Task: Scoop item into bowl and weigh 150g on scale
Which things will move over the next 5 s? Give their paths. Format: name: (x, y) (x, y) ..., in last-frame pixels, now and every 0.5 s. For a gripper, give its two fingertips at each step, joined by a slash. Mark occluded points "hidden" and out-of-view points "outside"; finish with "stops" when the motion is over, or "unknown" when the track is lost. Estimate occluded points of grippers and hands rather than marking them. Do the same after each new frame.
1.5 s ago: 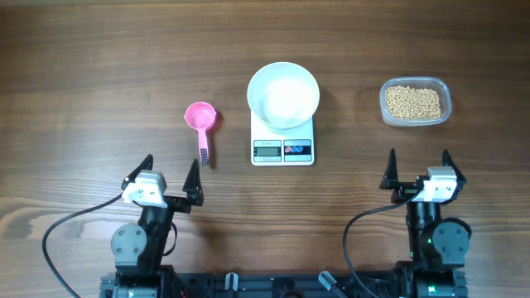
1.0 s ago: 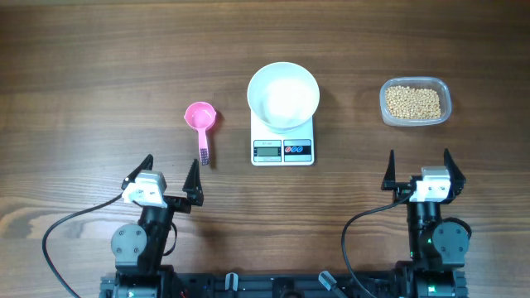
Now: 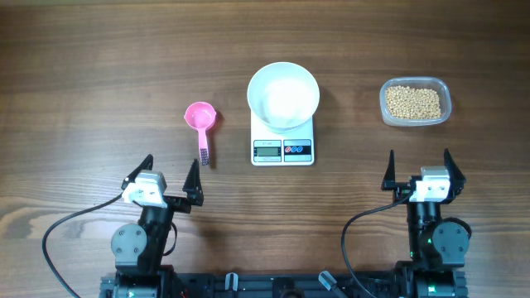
robot's left gripper: (153, 156)/(195, 161) (153, 156)/(195, 161) (153, 156)/(195, 161) (159, 149)/(202, 160) (162, 142)/(201, 150) (183, 108)/(227, 114) (198, 117)/(239, 124) (188, 137)/(228, 133) (184, 142)/(220, 135) (192, 144)/(221, 138) (199, 142)/(217, 139)

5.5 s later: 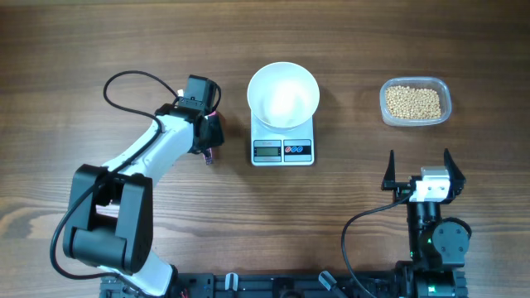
pink scoop: (203, 127) (203, 127) (204, 127) (202, 106) (201, 93) (204, 91) (207, 94) (209, 93) (212, 93) (216, 90) (218, 88)
robot's left gripper: (200, 140)/(213, 137) (200, 139)/(211, 136) (204, 138)/(209, 137) (205, 137)/(209, 136) (196, 97)/(200, 96) (208, 107)/(212, 105) (212, 108)/(215, 106) (214, 107)/(218, 105) (219, 107)/(222, 104) (224, 104)/(227, 100) (225, 101)/(227, 98)
robot's right gripper: (393, 151)/(443, 150) (393, 151)/(443, 150) (393, 151)/(443, 150) (393, 151)/(443, 150) (393, 151)/(443, 150) (366, 158)/(406, 147) (370, 159)/(364, 163) (345, 172)/(352, 156) (285, 155)/(298, 136) (235, 136)/(256, 116) (228, 124)/(246, 111)

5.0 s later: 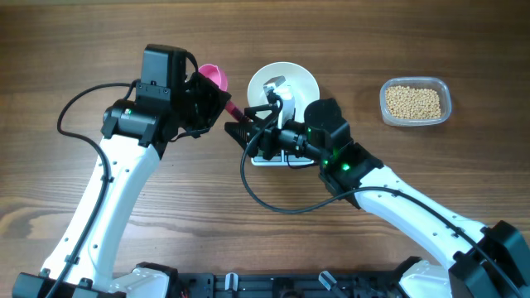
pink scoop: (218, 88) (219, 86) (219, 85) (217, 84) (236, 77) (317, 67) (402, 70) stops
robot's left gripper: (225, 101)/(227, 98) (225, 100)/(227, 97) (225, 100)/(228, 97) (225, 99)/(228, 95) (213, 111)/(237, 78) (189, 99)/(227, 85) (232, 116)/(278, 120) (270, 150)/(271, 150) (288, 157)/(288, 157) (292, 153)/(292, 153) (289, 146)/(289, 146)
robot's right gripper: (228, 124)/(246, 111) (231, 116)/(246, 106) (231, 113)/(242, 106) (234, 110)/(235, 109) (256, 103)/(257, 102) (342, 83)/(342, 83) (409, 101)/(409, 101) (413, 100)/(413, 100) (412, 98)/(412, 98) stops

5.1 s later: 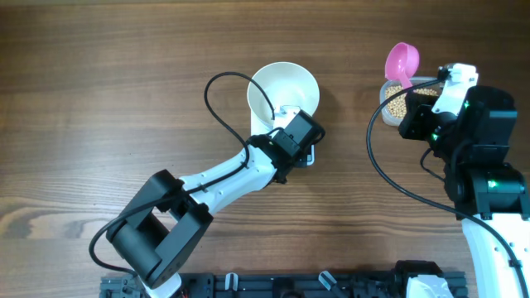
robot's left gripper: (290, 146)/(290, 146) (289, 148)/(289, 148) (290, 148)/(290, 148) (290, 148)/(290, 148) (291, 148)/(291, 148) (290, 148)/(290, 148) (289, 150)/(289, 150) (289, 149)/(289, 149) (289, 150)/(289, 150) (289, 151)/(289, 151) (275, 160)/(275, 160)

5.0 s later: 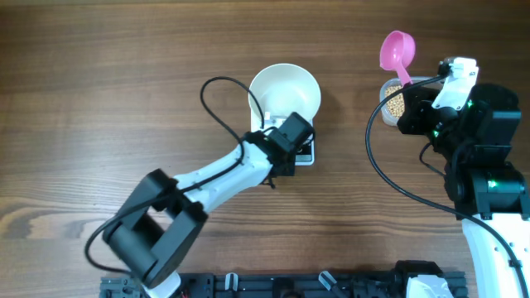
robot's left gripper: (275, 160)/(275, 160) (281, 147)/(281, 147) (284, 149)/(284, 149) (290, 154)/(290, 154) (292, 150)/(292, 150) (290, 148)/(290, 148) (290, 147)/(290, 147) (289, 148)/(289, 148) stops

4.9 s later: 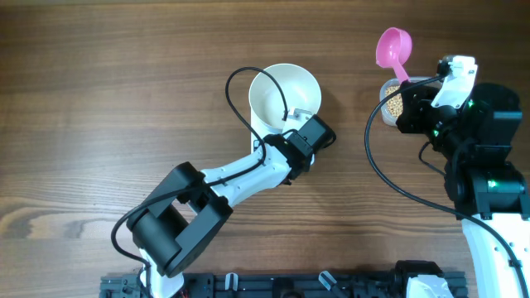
robot's left gripper: (288, 151)/(288, 151) (288, 151)/(288, 151) (285, 155)/(285, 155) (281, 161)/(281, 161) (279, 151)/(279, 151) (286, 128)/(286, 128) (284, 139)/(284, 139) (293, 156)/(293, 156) (293, 154)/(293, 154) (287, 146)/(287, 146) (289, 146)/(289, 146)

